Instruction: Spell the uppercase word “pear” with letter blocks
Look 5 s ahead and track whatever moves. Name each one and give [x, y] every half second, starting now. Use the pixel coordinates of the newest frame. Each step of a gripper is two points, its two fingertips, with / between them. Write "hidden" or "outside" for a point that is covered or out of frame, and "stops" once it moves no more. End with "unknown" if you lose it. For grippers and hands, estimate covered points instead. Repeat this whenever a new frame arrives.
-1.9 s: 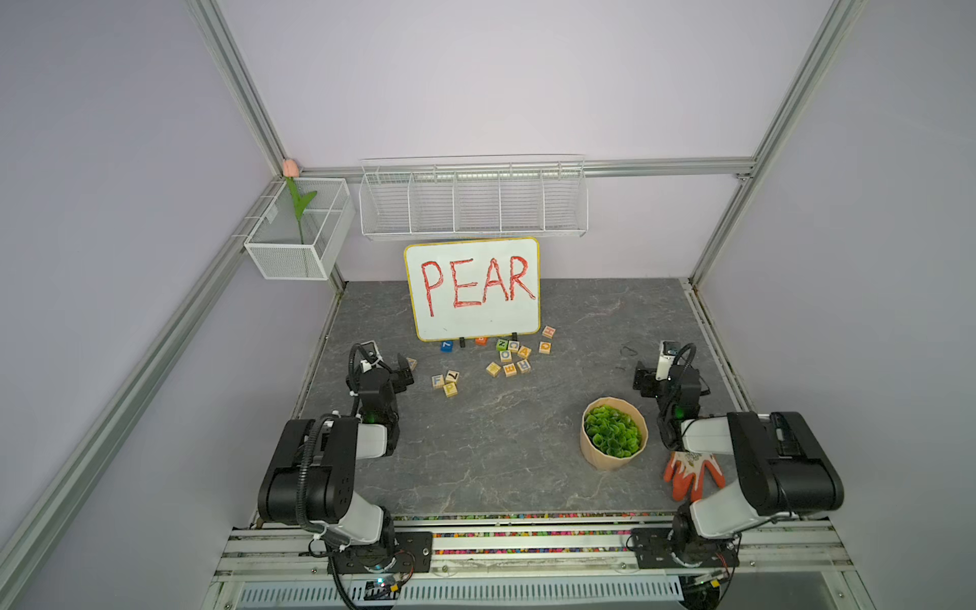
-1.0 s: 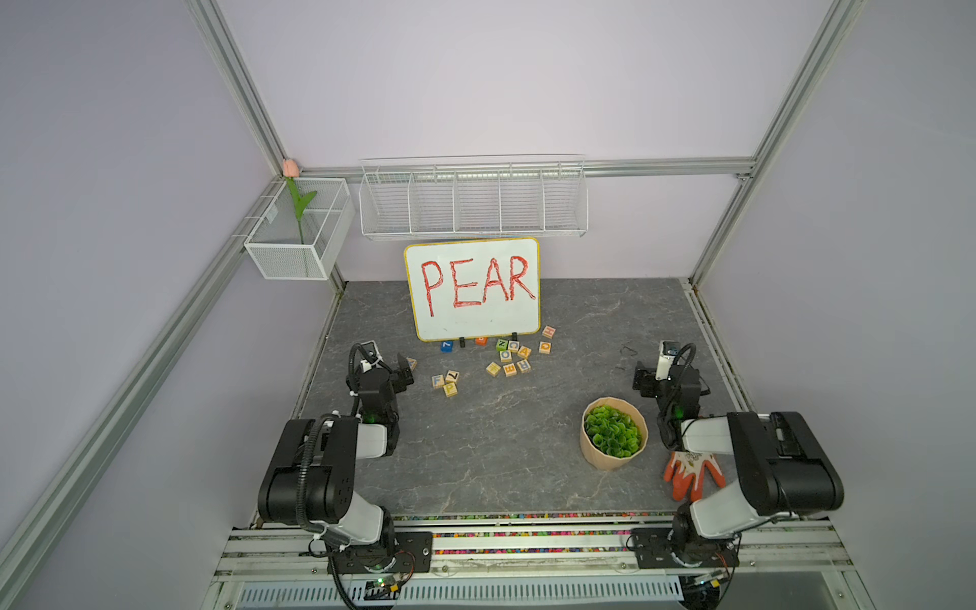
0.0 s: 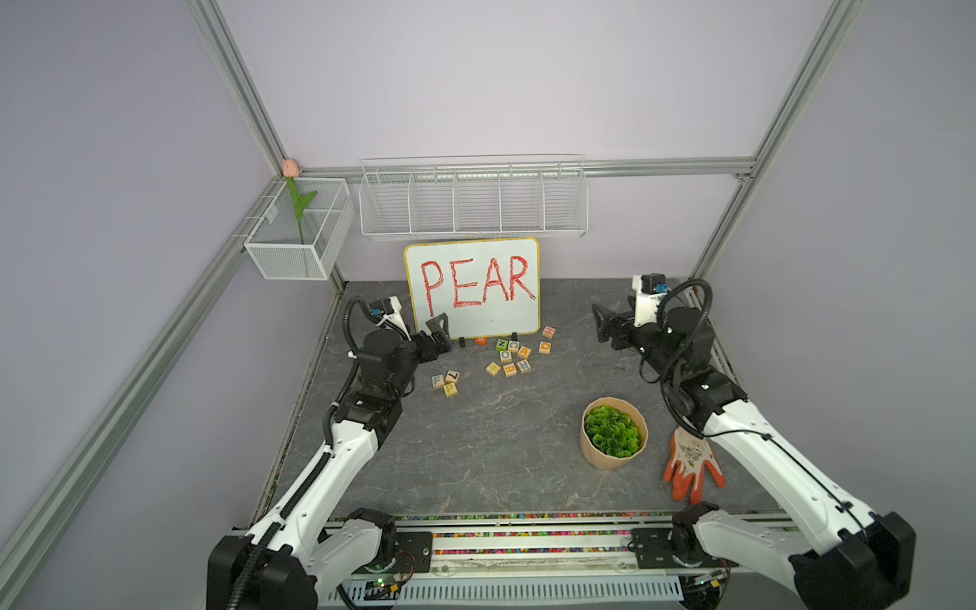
wooden letter block P: [450, 389] hidden [450, 389] hidden hidden hidden hidden hidden hidden [453, 429] [453, 429]
robot's left gripper: [409, 327]/[443, 316] [454, 363]/[481, 347] [433, 376]/[466, 361] [434, 399]/[463, 390] [442, 395]/[461, 389] [446, 393]/[456, 390] [442, 405]/[452, 402] [447, 422]/[458, 421] [448, 432]/[459, 430] [444, 431]/[465, 427] [465, 371]/[488, 370]
robot's right gripper: [598, 303]/[633, 297] [532, 349]/[558, 346] [533, 335]/[565, 327] [519, 351]/[549, 338] [503, 366]/[529, 347] [499, 367]/[526, 347] [505, 362]/[533, 343] [506, 371]/[534, 351] [507, 370]/[536, 350] [505, 369]/[534, 350] [532, 348]/[566, 339]

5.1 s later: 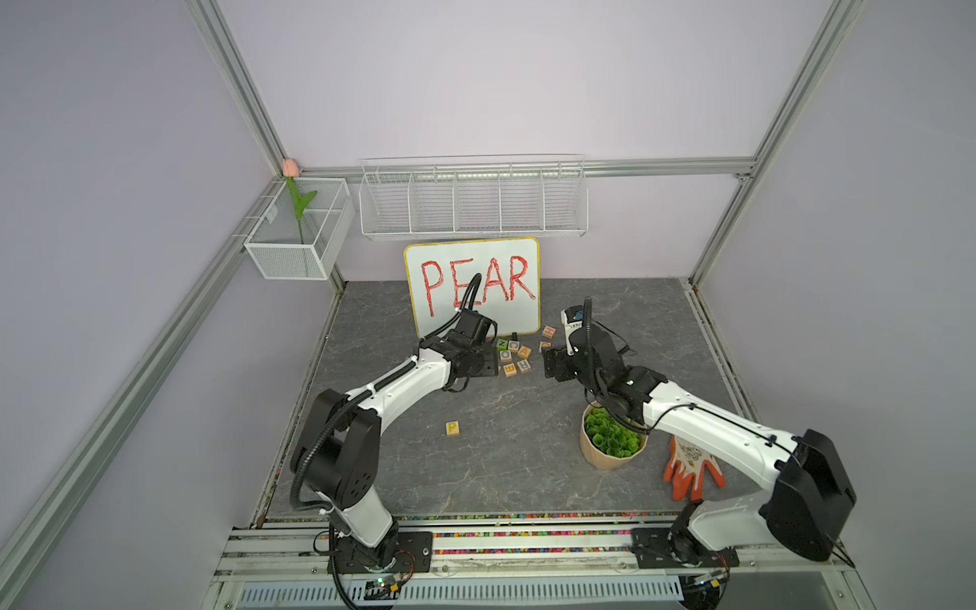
wooden letter block E: [509, 369] [509, 369] hidden hidden hidden hidden [493, 416] stops
robot's left gripper: [473, 365]/[495, 364] [503, 363]/[522, 362] [500, 369]/[518, 369] [504, 369]/[515, 369] [496, 393]/[506, 396] [493, 408]/[502, 412] [485, 407]/[502, 414] [487, 403]/[508, 399] [492, 427]/[510, 415] stops
robot's right gripper: [541, 345]/[575, 339] [566, 345]/[602, 343] [569, 346]/[605, 345] [571, 347]/[608, 345] [571, 346]/[607, 345] [565, 351]/[600, 349] [565, 351]/[600, 348] [552, 353]/[585, 343] [548, 362]/[580, 344] stops

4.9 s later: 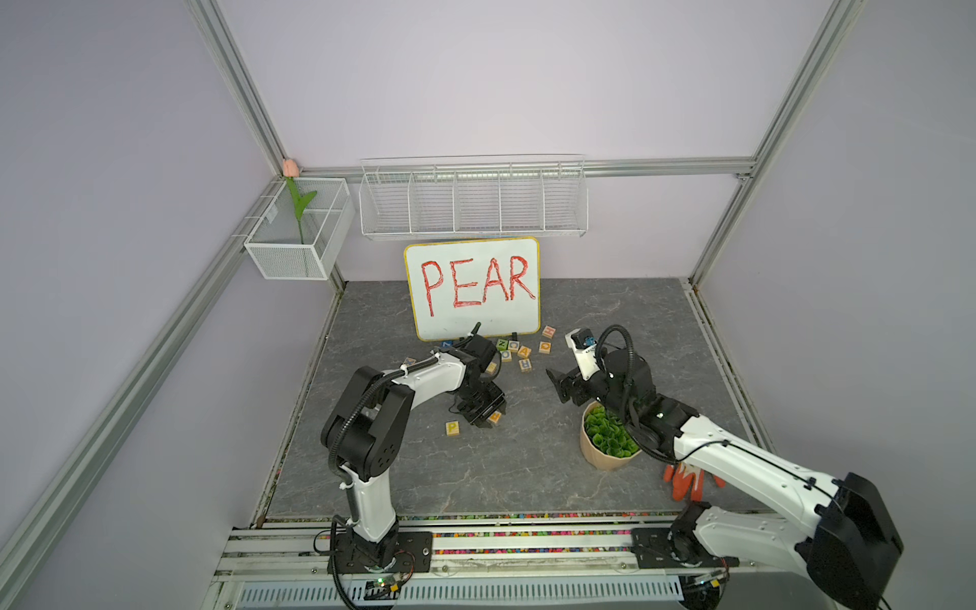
robot's left gripper: [491, 427]/[503, 415] [489, 416]/[500, 412] [484, 414]/[499, 413] [488, 405]/[502, 404] [481, 416]/[491, 415] [468, 427]/[479, 426] [466, 426]/[476, 425] [464, 426]/[474, 424] stops

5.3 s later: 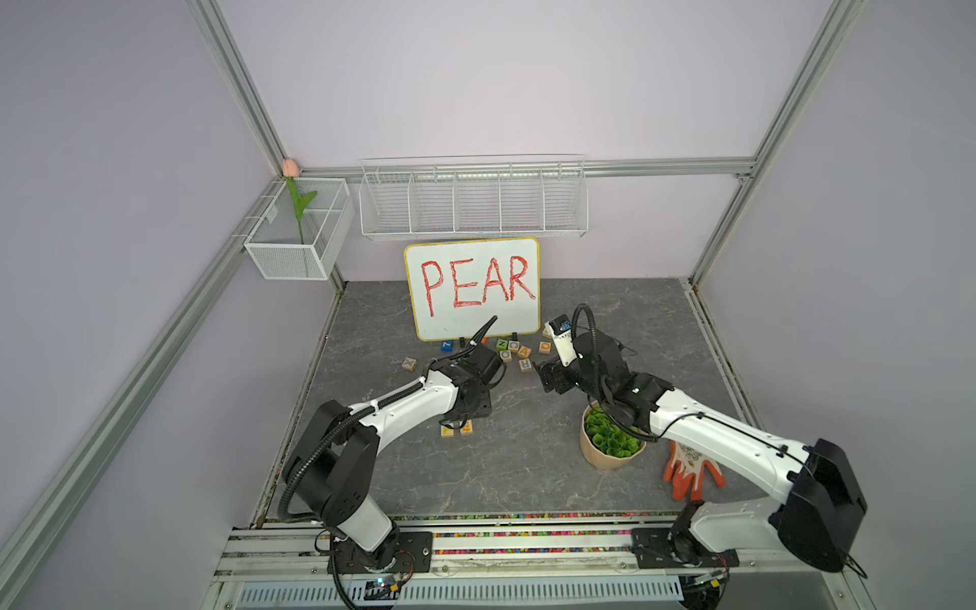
robot's left gripper: [461, 411]/[479, 408] [496, 361]/[516, 360] [518, 350]/[536, 353] [525, 346]/[542, 350] [524, 347]/[540, 351] [524, 351]/[539, 355] [524, 353]/[536, 357] [526, 348]/[536, 350] [498, 372]/[509, 373] [482, 414]/[493, 413] [478, 423]/[488, 421]
robot's right gripper: [532, 359]/[563, 342] [555, 347]/[590, 335] [571, 350]/[608, 339] [576, 353]/[613, 343] [577, 353]/[613, 344] [577, 353]/[613, 344] [577, 353]/[613, 344] [576, 353]/[613, 344] [553, 357]/[585, 344] [542, 357]/[573, 343] [540, 359]/[571, 344]

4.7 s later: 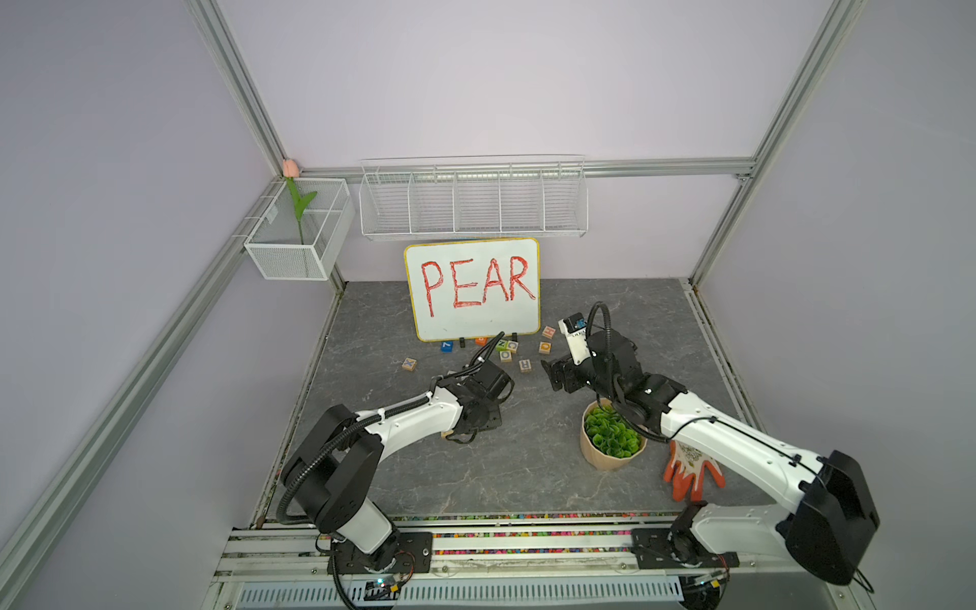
robot's left gripper: [478, 422]/[488, 419] [478, 424]/[488, 421] [477, 427]/[487, 425] [476, 427]/[488, 425] [476, 427]/[491, 424] [478, 410]/[499, 407] [504, 362]/[526, 365] [523, 352]/[544, 356] [525, 360]/[546, 363] [528, 374]/[548, 377] [532, 376]/[552, 382]
robot's right gripper: [541, 358]/[572, 343] [539, 359]/[570, 344] [536, 362]/[566, 346] [531, 365]/[560, 348] [531, 364]/[561, 348] [534, 361]/[564, 345] [550, 349]/[584, 337] [571, 352]/[607, 343] [574, 357]/[610, 348] stops

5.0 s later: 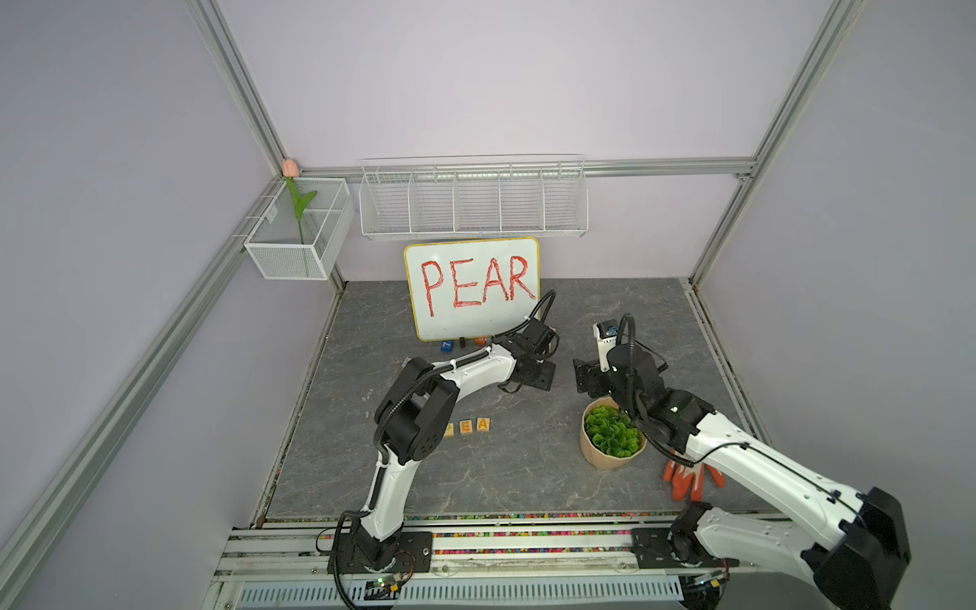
robot's left gripper: [532, 376]/[552, 382] [534, 374]/[549, 388] [534, 374]/[548, 389] [536, 370]/[548, 382] [535, 376]/[544, 382] [514, 391]/[523, 393] [500, 416]/[510, 416] [498, 420]/[508, 420] [495, 422]/[505, 421] stops

